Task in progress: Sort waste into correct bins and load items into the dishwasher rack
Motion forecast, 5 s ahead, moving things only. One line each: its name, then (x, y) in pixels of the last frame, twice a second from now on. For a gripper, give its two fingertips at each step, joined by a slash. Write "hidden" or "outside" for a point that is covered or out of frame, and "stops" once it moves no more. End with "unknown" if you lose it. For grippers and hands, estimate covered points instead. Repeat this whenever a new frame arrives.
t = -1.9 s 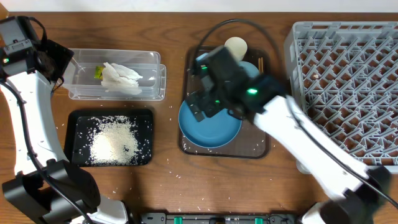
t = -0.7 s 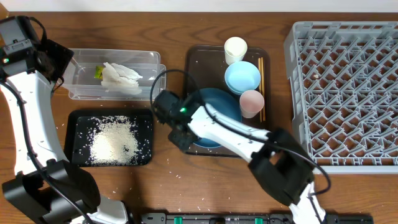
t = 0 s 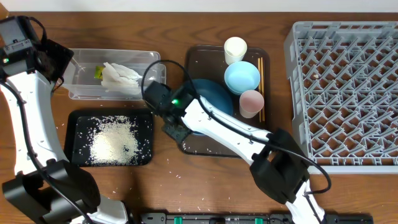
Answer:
dark blue plate: (204, 107) (207, 86) (294, 30) (340, 30) (341, 33) (335, 48) (340, 50) (344, 51) (351, 54) (365, 61) (364, 63)
right gripper: (182, 118)/(186, 116) (186, 95)/(190, 94) (274, 28)/(275, 33) (337, 20)/(339, 23) (348, 24)/(349, 28) (345, 32)/(346, 36) (350, 32)/(351, 36) (356, 31)/(357, 35) (365, 32)/(366, 36) (388, 39)/(390, 42) outside

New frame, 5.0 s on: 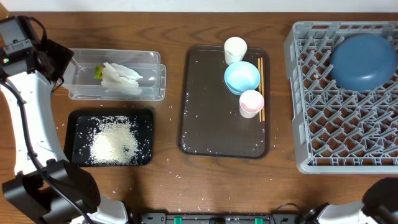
right gripper: outside outside (366, 48)/(370, 53) (366, 53)/(371, 58) (376, 50)/(381, 57) (358, 44)/(364, 53) (280, 54)/(289, 61) (238, 89)/(251, 89) (238, 102)/(250, 100) (240, 103)/(249, 100) (243, 104)/(248, 101)

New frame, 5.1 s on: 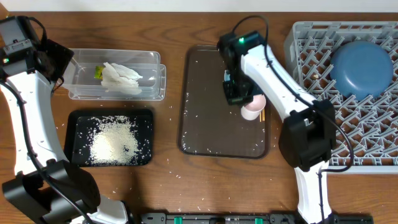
pink cup: (253, 105) (310, 79) (353, 64) (344, 89) (345, 95) (349, 102) (353, 106) (354, 115) (355, 118) stops
right gripper: (244, 103)/(249, 101) (306, 75)/(310, 73) (354, 59)/(357, 57) (350, 86)/(354, 83) (353, 95)/(356, 93) (359, 104)/(363, 100) (366, 106)/(372, 95) (352, 88)/(360, 79) (315, 82)/(324, 74) (265, 83)/(273, 77) (235, 81)/(242, 77)

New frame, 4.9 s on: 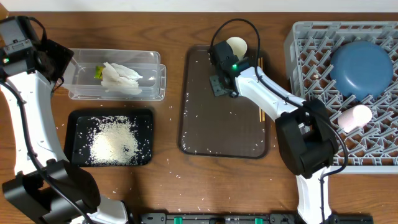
light blue bowl: hidden hidden (364, 57) (387, 67) (387, 72) (393, 91) (391, 88) (390, 86) (394, 90) (396, 87) (396, 85)
right gripper: (225, 84)/(232, 80) (278, 69)/(284, 65) (332, 54)/(336, 51) (384, 58)/(387, 54) (392, 65)/(396, 62) outside (396, 78)/(397, 75) (396, 79)/(397, 76) outside outside outside

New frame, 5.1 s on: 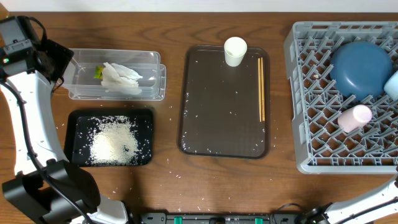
light blue bowl: (396, 85) (397, 93) (397, 96) stops

